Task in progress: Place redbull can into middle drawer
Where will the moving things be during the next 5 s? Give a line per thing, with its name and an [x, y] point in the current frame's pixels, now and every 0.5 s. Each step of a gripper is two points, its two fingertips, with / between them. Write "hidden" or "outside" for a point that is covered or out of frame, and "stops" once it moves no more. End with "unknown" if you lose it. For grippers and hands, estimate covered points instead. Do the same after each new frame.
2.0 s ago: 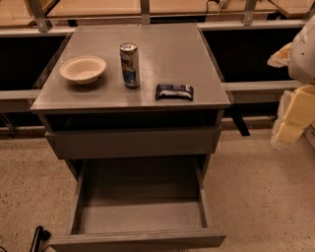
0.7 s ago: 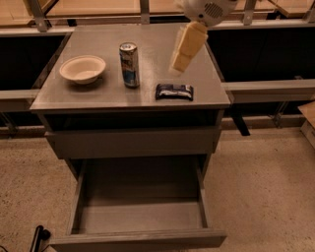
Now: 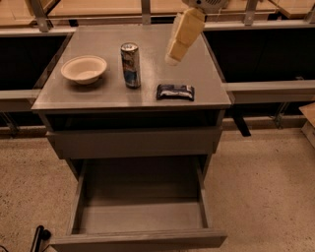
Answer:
blue and silver Red Bull can: [130, 65] [130, 65] [130, 65] [130, 65] [130, 65] [130, 65] [130, 65] [130, 65] [126, 64] [118, 70] [107, 90]
robot gripper with yellow fingers: [170, 63]/[173, 0] [158, 73]/[167, 14] [150, 82]/[167, 31] [131, 71]/[158, 27] [116, 62]/[147, 25] [113, 63]/[145, 28] [108, 65]/[141, 35] [111, 58]/[129, 39] [108, 55]/[122, 41] [101, 60]/[113, 48] [89, 84]/[102, 67]

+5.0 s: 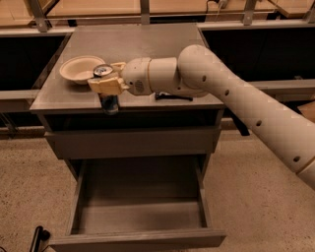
blue and silver Red Bull can: [107, 90] [107, 90] [104, 93] [103, 96] [98, 103] [90, 112] [100, 127] [109, 144] [109, 149] [117, 175] [123, 191]
robot gripper with yellow fingers: [89, 84]/[102, 67] [89, 84]/[102, 67] [86, 87]/[99, 70] [85, 90]/[98, 73] [80, 99]/[93, 81] [71, 112]/[83, 90] [81, 126]/[93, 104] [91, 145]/[103, 123] [93, 149]/[104, 128] [104, 177]/[110, 158] [110, 192]/[116, 174]

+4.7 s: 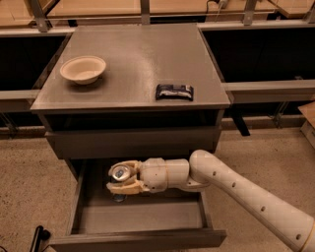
blue and silver Red Bull can: [120, 184] [125, 194] [129, 205] [132, 204] [138, 200] [141, 197] [139, 196] [135, 194] [132, 194] [129, 196] [126, 199]
robot gripper with yellow fingers: [107, 186]/[112, 168] [112, 195]/[118, 178] [117, 204]/[124, 188] [119, 203]/[127, 187] [126, 199]/[133, 185] [129, 196]/[136, 183] [127, 196]/[133, 182] [123, 196]/[128, 181] [120, 197]/[124, 182] [118, 199]/[121, 184] [115, 203]/[119, 187]

